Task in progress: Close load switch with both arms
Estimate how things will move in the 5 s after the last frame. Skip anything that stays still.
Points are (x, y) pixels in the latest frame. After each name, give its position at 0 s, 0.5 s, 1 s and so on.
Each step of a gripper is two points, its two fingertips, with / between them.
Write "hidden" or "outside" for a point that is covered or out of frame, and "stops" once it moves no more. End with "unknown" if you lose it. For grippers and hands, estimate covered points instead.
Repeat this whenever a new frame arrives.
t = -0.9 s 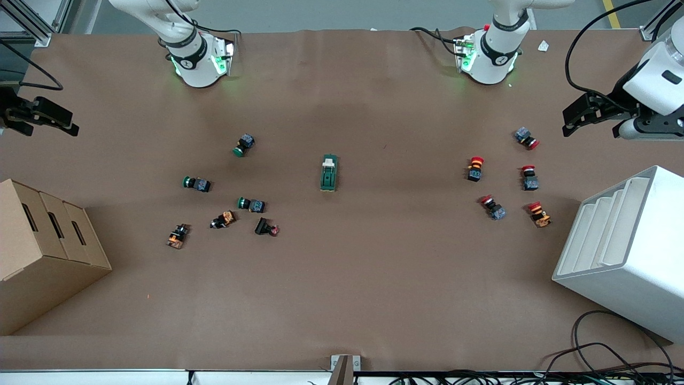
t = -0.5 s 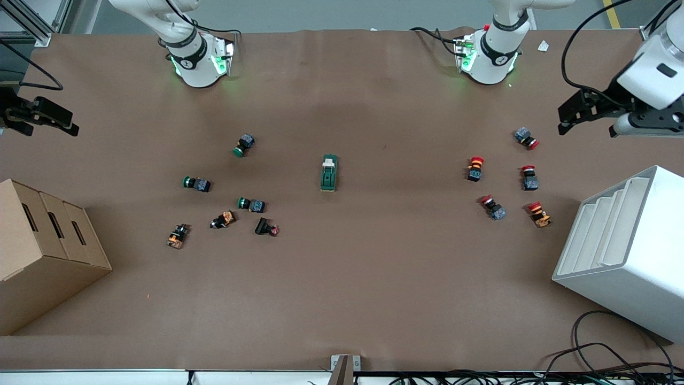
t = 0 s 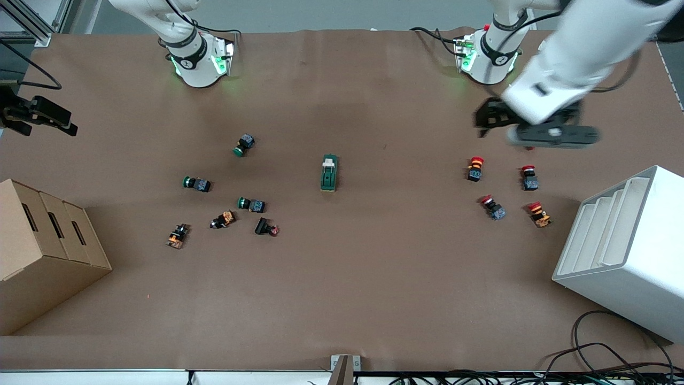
robot's left gripper: (479, 135)/(522, 137) (385, 147)/(421, 142) (333, 151)/(363, 141) (321, 155)/(347, 147) (317, 156)/(343, 154) (318, 159)/(343, 161) stops
robot's right gripper: (32, 132)/(75, 132) (63, 170)/(101, 170) (92, 185)/(127, 191) (184, 180)/(210, 198) (273, 175)/(293, 198) (307, 165)/(324, 185) (317, 160)/(334, 177) (323, 157)/(340, 174) (327, 158)/(343, 175) (329, 159)/(345, 177) (330, 175)/(347, 194)

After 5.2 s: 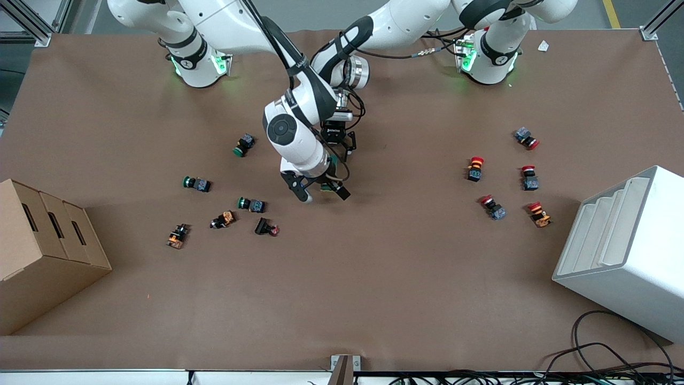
robot's left gripper: (319, 161)/(345, 163) (319, 161)/(345, 163) (319, 162)/(345, 163) (323, 168)/(349, 167) (318, 156)/(346, 150) (344, 165)/(377, 155) (426, 184)/(466, 171) (520, 186)/(564, 178) (559, 148)/(605, 145) (557, 135)/(602, 135) (558, 132)/(603, 134)
robot's right gripper: (330, 177)/(346, 196) (328, 185)/(345, 202) (310, 195)/(330, 211) (211, 205)/(238, 214) (115, 199)/(149, 204) (76, 190)/(113, 193) (61, 178)/(99, 180) (60, 178)/(99, 180) (44, 175)/(85, 176) (52, 163)/(91, 166) (56, 158)/(97, 161)

